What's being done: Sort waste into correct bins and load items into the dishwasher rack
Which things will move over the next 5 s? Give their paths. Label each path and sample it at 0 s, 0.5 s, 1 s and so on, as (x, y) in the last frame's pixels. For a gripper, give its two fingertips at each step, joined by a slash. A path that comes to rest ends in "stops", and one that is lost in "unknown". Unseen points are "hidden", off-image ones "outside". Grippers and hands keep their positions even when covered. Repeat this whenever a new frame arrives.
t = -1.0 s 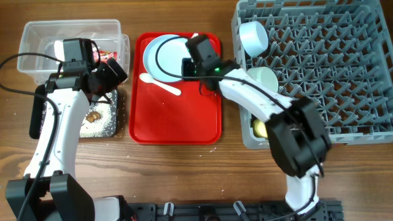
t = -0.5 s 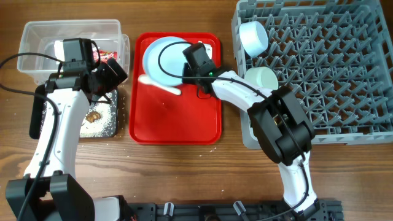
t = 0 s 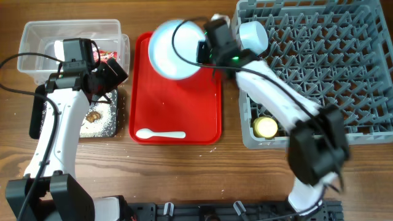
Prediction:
light blue plate: (177, 49) (305, 11) (287, 38) (291, 37) stops
white plastic spoon: (160, 134) (160, 134) (160, 134) (160, 134) (160, 134) (160, 134) hidden hidden hidden (311, 83) (312, 98)
robot's right gripper: (206, 47)/(206, 47) outside (299, 15)/(308, 7) (267, 22)/(303, 9) (161, 108)/(176, 89) (144, 131)/(151, 112) (145, 139)/(150, 121) (154, 119)/(154, 118) (263, 34)/(264, 34) (337, 75)/(338, 76) (335, 54)/(352, 85)

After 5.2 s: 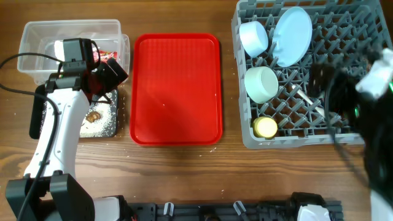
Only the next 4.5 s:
robot's left gripper: (97, 93)/(121, 74) (97, 93)/(121, 73) (97, 93)/(121, 74) (97, 93)/(121, 74) (97, 93)/(121, 74) (88, 84)/(120, 76) (105, 112)/(136, 112) (107, 117)/(137, 117) stops
robot's right gripper: (310, 70)/(345, 81) (318, 87)/(361, 91) (277, 113)/(309, 109) (275, 114)/(306, 110) stops

